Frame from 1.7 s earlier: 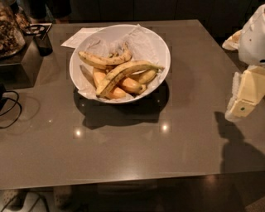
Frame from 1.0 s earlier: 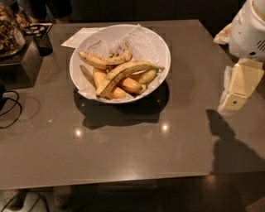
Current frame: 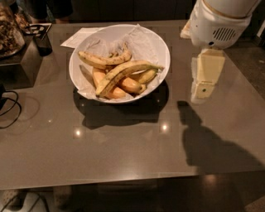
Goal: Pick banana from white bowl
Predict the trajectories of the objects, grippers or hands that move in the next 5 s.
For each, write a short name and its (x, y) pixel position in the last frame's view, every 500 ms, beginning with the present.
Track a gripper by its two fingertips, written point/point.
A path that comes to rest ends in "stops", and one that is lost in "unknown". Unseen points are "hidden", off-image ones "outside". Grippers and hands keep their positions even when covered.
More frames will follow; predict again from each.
robot gripper: (197, 101)/(182, 36) (186, 95)/(172, 33) (173, 87)/(161, 36) (160, 78)/(150, 42) (152, 73)/(142, 42) (147, 71)/(138, 44) (142, 72)/(135, 48) (138, 73)/(131, 52) (135, 75)/(128, 55) (135, 76)/(128, 58) (136, 77)/(129, 59)

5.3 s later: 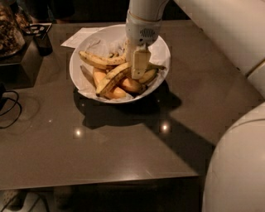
long spotted banana: (126, 73) (126, 73) (126, 73) (125, 73) (124, 73) (124, 72) (123, 70) (125, 71) (122, 69) (119, 65) (116, 63)
robot gripper: (137, 78)/(130, 60) (138, 80)/(131, 61) (138, 81)/(132, 61) (137, 76)/(133, 62) (137, 75)/(133, 63) (137, 72)/(132, 60) (137, 69)/(132, 57) (139, 69)/(134, 56) (135, 66)/(130, 53) (131, 61)/(125, 47) (128, 58)/(123, 43)

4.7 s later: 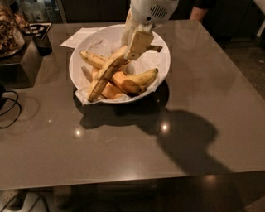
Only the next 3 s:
long spotted banana: (118, 64) (115, 62) (112, 61) (108, 61) (107, 64) (107, 68) (105, 68)
robot gripper: (130, 59)/(125, 45) (127, 57)/(122, 42) (124, 55)/(119, 41) (121, 55)/(117, 40) (121, 58)/(118, 42) (122, 63)/(119, 45) (120, 63)/(117, 46)

